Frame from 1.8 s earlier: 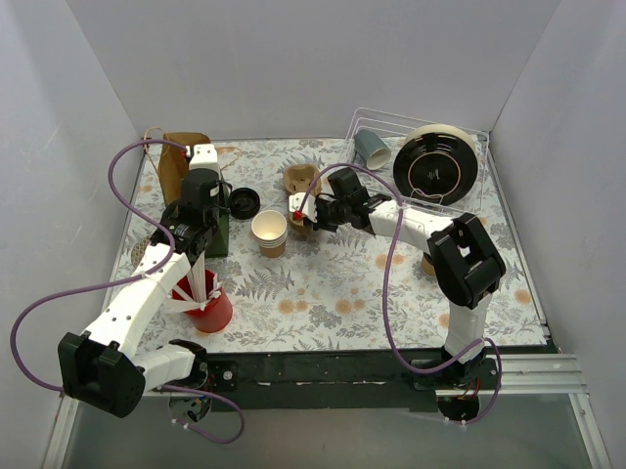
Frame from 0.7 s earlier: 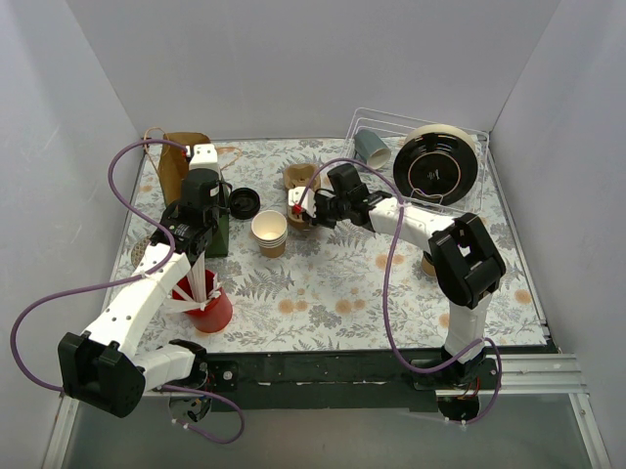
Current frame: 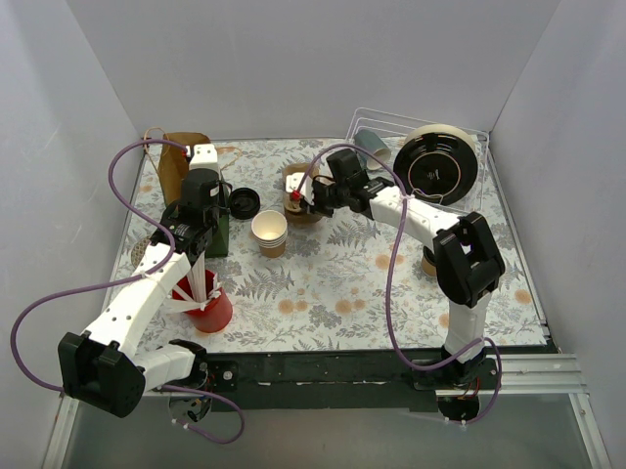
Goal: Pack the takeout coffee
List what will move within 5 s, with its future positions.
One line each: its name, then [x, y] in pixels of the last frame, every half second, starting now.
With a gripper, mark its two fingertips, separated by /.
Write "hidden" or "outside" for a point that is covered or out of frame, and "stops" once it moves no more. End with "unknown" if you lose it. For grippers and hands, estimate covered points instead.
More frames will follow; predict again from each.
robot's right gripper: [301, 209]/[301, 208] [301, 209]/[301, 209] [305, 228]/[304, 221] [305, 229]/[304, 221] [305, 226]/[304, 217] [304, 222]/[304, 220] [303, 218]/[303, 218] [304, 215]/[304, 215] [306, 212]/[306, 212] [309, 200]/[309, 200] [306, 197]/[309, 189]

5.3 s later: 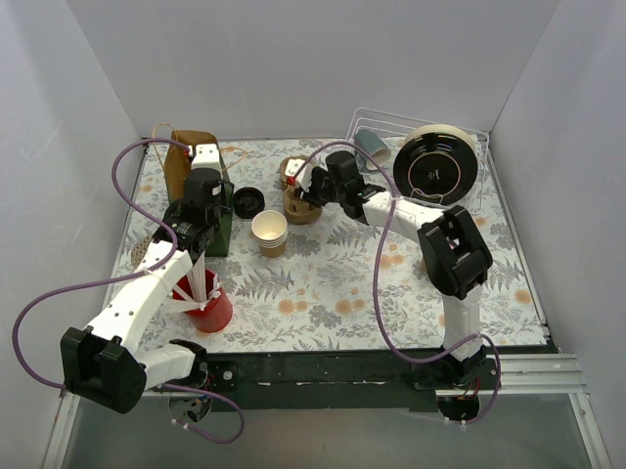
robot's right gripper: [300, 194]/[304, 181] [305, 181]/[311, 174] [308, 189]/[314, 184] [312, 190]/[318, 184] [313, 190]/[317, 187] [314, 188]/[316, 187] [311, 184]/[312, 183] [308, 178]/[308, 178] [310, 185]/[317, 178] [312, 183]/[317, 177] [312, 189]/[318, 180]

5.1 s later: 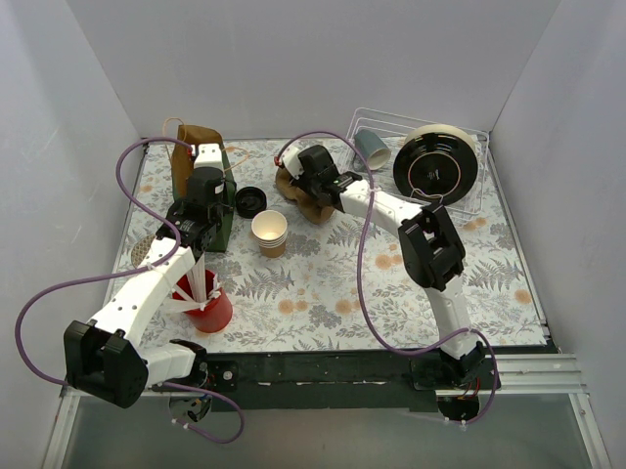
robot's right gripper: [313, 186]/[318, 179] [312, 185]/[314, 184] [315, 190]/[319, 187] [316, 189]/[322, 185] [320, 190]/[326, 186] [325, 192]/[328, 190] [325, 187]/[326, 186] [317, 196]/[322, 192] [309, 222]/[313, 206] [326, 224]/[324, 208] [326, 226]/[323, 211]

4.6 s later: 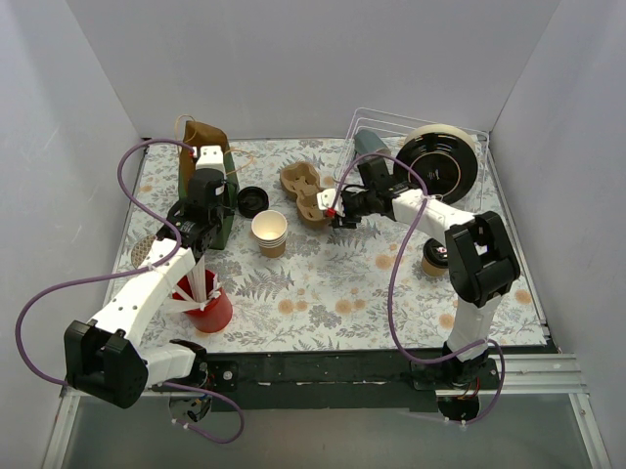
robot's right gripper: [328, 225]/[325, 209] [326, 224]/[323, 210] [324, 222]/[322, 213] [322, 219]/[321, 215] [319, 216]/[318, 212] [315, 218]/[315, 214] [314, 217]/[313, 213] stops

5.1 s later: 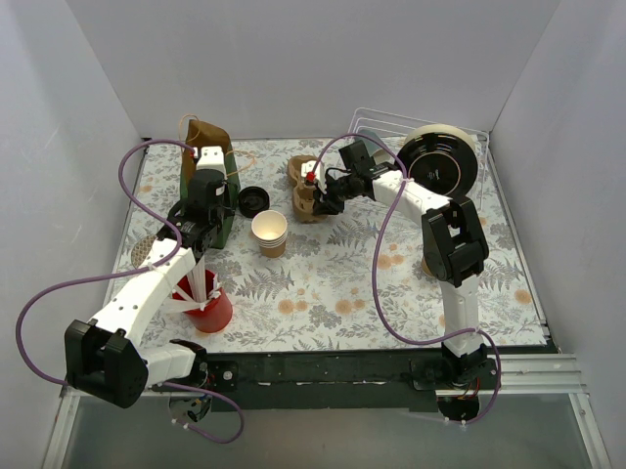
robot's right gripper: [313, 212]/[313, 209] [312, 209]/[313, 205] [311, 204]/[311, 198] [309, 214]/[310, 205] [310, 219]/[310, 209] [310, 216]/[310, 209] [309, 212]/[309, 210] [310, 209]/[310, 205] [312, 205]/[313, 196] [306, 186]/[311, 176] [299, 183]/[309, 177]

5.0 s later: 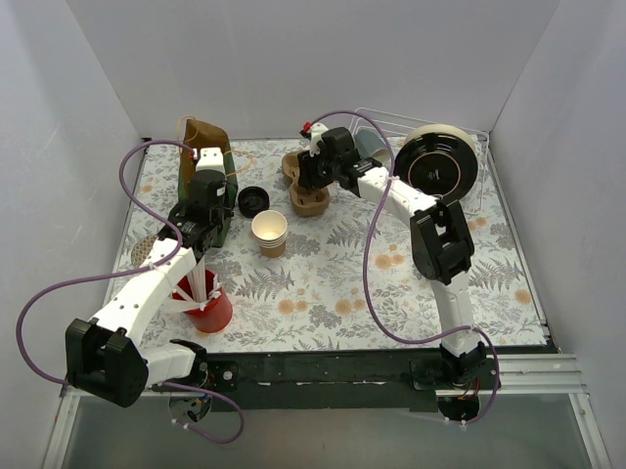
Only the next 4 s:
green and brown paper bag: [206, 184] [207, 182] [207, 181] [208, 178] [208, 177] [208, 177] [209, 177] [209, 178] [201, 135]
brown pulp cup carrier: [305, 182] [305, 182] [305, 182] [305, 182] [305, 182] [305, 178] [303, 170] [301, 162] [336, 138]
robot's left gripper: [213, 199]/[219, 199] [213, 199]/[219, 199] [214, 200]/[220, 200] [215, 203]/[221, 202] [215, 204]/[221, 203] [215, 204]/[220, 204] [215, 205]/[220, 204] [214, 205]/[220, 205] [207, 142]/[209, 142]
robot's right gripper: [299, 183]/[309, 177] [303, 177]/[316, 167] [301, 171]/[314, 165] [297, 179]/[311, 172] [298, 182]/[313, 175] [301, 178]/[309, 174] [301, 174]/[310, 170] [297, 161]/[306, 158] [321, 127]/[332, 122]

